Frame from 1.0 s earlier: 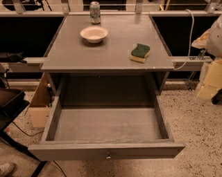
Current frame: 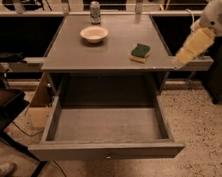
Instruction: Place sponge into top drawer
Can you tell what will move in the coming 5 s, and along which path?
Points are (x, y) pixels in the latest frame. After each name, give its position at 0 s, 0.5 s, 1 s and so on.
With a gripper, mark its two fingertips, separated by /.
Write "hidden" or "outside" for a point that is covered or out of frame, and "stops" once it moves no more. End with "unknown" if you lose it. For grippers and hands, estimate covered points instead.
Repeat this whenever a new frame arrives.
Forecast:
green and yellow sponge: (140, 53) (140, 53) (140, 53) (140, 53) (140, 53) (140, 53) (140, 53) (140, 53) (138, 53) (138, 51) (135, 48)
robot gripper: (174, 66)/(177, 60) (164, 53)/(167, 49) (162, 52)/(165, 48) (150, 51)/(153, 46) (139, 51)/(142, 45) (137, 55)/(139, 47) (134, 59)/(137, 49) (133, 61)/(136, 51) (131, 59)/(134, 53) (130, 58)/(133, 51) (128, 55)/(130, 49)

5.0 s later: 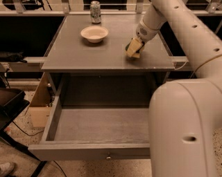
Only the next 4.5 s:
green and yellow sponge: (135, 48) (135, 44) (136, 47) (133, 70) (132, 85) (131, 94) (129, 99) (128, 100) (128, 100) (126, 101)
robot gripper: (128, 55)/(130, 49) (126, 52)/(129, 46) (126, 57)/(129, 50) (124, 78)/(126, 70) (123, 91)/(124, 83) (123, 99)/(124, 92) (121, 104)/(122, 96) (120, 105)/(121, 97) (120, 105)/(121, 97) (119, 106)/(120, 97)

